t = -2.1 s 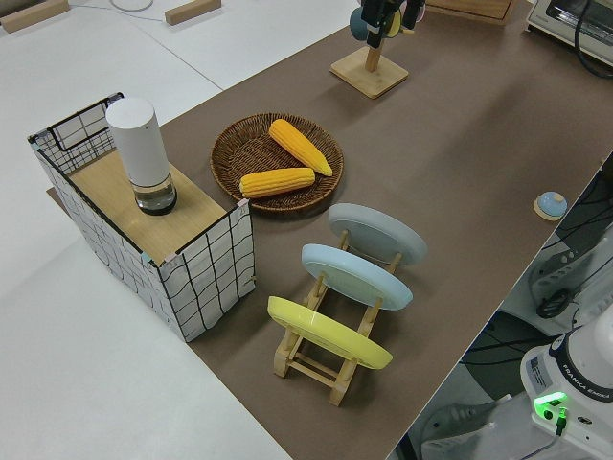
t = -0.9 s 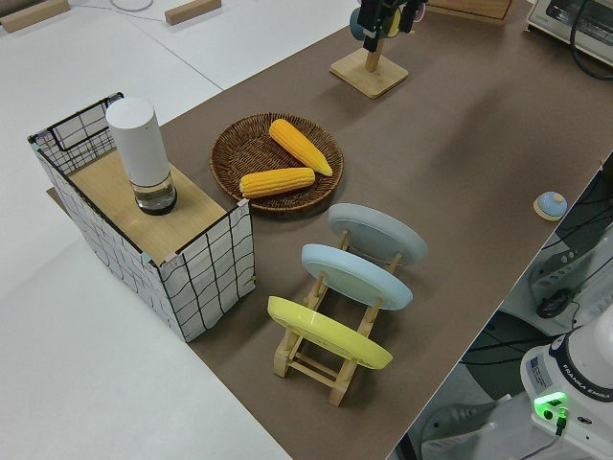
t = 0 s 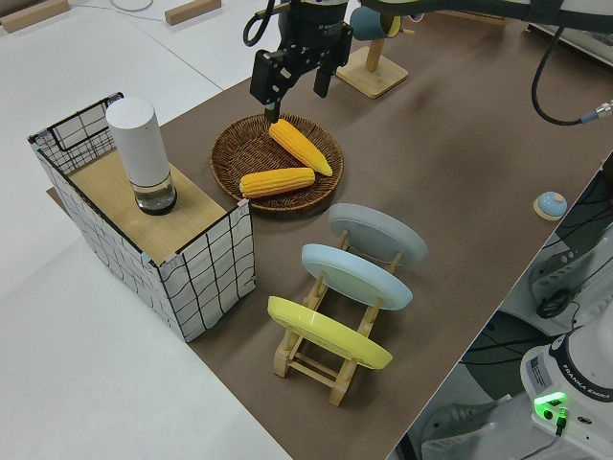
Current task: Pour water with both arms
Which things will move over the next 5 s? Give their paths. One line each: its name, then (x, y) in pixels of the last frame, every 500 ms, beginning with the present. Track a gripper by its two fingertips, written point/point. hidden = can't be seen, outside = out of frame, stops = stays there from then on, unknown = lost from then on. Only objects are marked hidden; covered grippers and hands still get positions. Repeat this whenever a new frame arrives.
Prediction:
clear bottle with white sleeve: (143, 157) (143, 157) (143, 157) (142, 157) (141, 156) (141, 155) (141, 155) (147, 145) (154, 135) (195, 123) (261, 109)
pink mug: (409, 8) (409, 8) (409, 8) (409, 6) (408, 5) (408, 4) hidden hidden (474, 9) (463, 32) (444, 71)
robot's left gripper: (317, 95)/(272, 118) (261, 144)/(207, 169) (217, 161)/(160, 189) (181, 148)/(127, 180) (166, 138)/(113, 169) (163, 136)/(116, 163) (155, 143)/(121, 164) (155, 143)/(120, 164) (163, 129)/(129, 153) (198, 79)/(165, 105) (282, 47)/(256, 68)
robot's right gripper: outside/(445, 6) outside/(418, 1) outside outside outside outside outside outside outside (491, 21)/(490, 22) (464, 84)/(462, 84)

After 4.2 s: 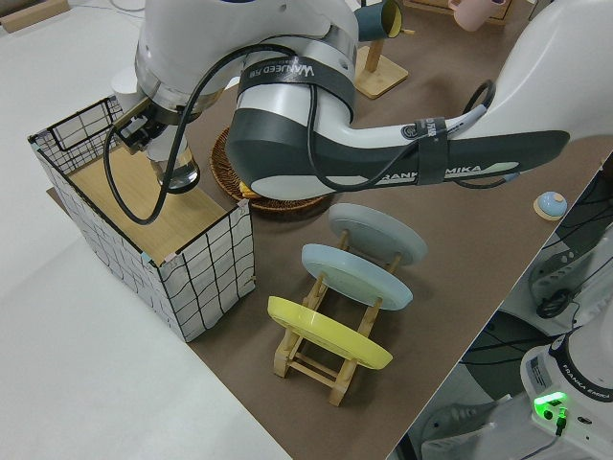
clear bottle with white sleeve: (156, 131) (222, 118) (287, 104) (351, 91) (383, 94) (400, 97) (405, 101) (420, 105) (436, 109) (450, 112) (463, 111)
pink mug: (474, 9) (455, 48) (436, 87) (418, 124) (410, 133) (406, 137) stops
robot's left gripper: (170, 116)/(138, 141) (236, 47)/(206, 71) (309, 51)/(286, 72) (360, 87)/(342, 105) (401, 82)/(381, 100) (408, 92)/(387, 110) (408, 92)/(387, 109) (418, 95)/(396, 111) (441, 107)/(419, 122) (463, 101)/(442, 116) (469, 105)/(448, 119)
robot's right gripper: outside (486, 51)/(485, 52) (447, 97)/(446, 97) (437, 119)/(435, 119) (428, 131)/(424, 131) (433, 128)/(414, 129) (461, 70)/(433, 68) outside outside outside outside

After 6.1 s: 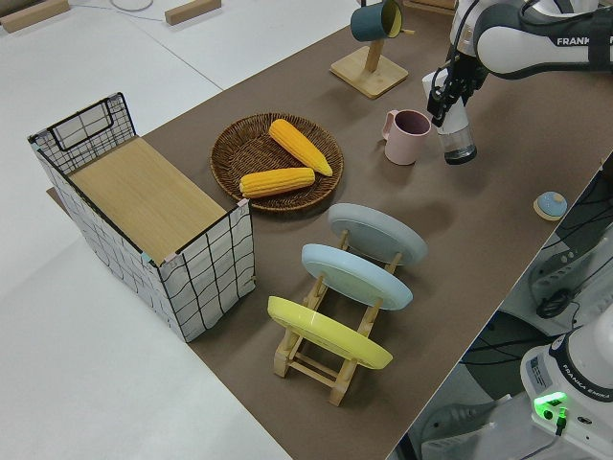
clear bottle with white sleeve: (450, 117) (455, 121) (460, 125) (463, 127) (464, 126) (463, 126) (462, 126) (462, 126) (462, 126) (459, 127) (456, 129)
robot's left gripper: (456, 110)/(437, 124) (458, 115)/(439, 128) (467, 120)/(448, 133) (468, 123)/(449, 136) (469, 119)/(450, 131) (469, 120)/(450, 132) (470, 118)/(451, 130) (468, 120)/(449, 132) (468, 119)/(449, 131) (459, 117)/(441, 130) (460, 124)/(442, 137)

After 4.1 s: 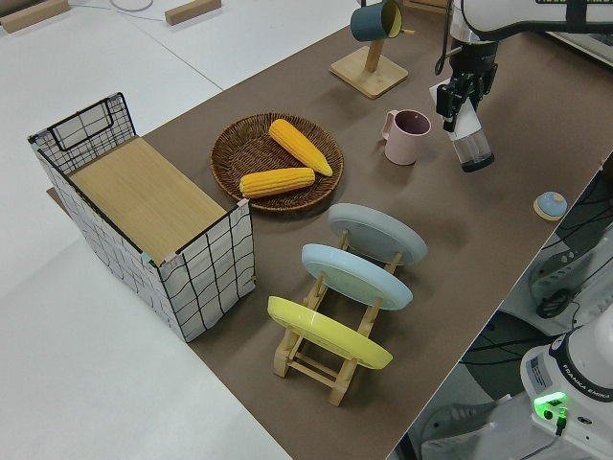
clear bottle with white sleeve: (462, 126) (459, 127) (455, 129) (418, 103) (376, 73) (297, 74) (218, 76) (175, 95) (155, 124) (135, 154) (130, 160)
robot's left gripper: (467, 118)/(449, 130) (458, 120)/(441, 133) (460, 123)/(442, 136) (440, 107)/(424, 122) (380, 66)/(364, 83) (291, 37)/(269, 53) (223, 52)/(194, 67) (176, 101)/(139, 120) (155, 144)/(118, 165) (147, 148)/(110, 169) (145, 148)/(109, 169)

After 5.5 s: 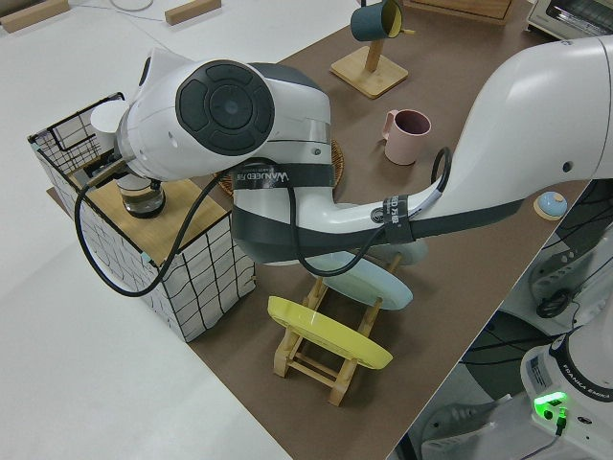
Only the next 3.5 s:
robot's left gripper: (149, 140)/(92, 171) (159, 147)/(104, 179) (200, 163)/(143, 197) (256, 110)/(206, 139) (308, 57)/(266, 83) (349, 34)/(313, 57) (379, 32)/(345, 50) (390, 30)/(360, 49)

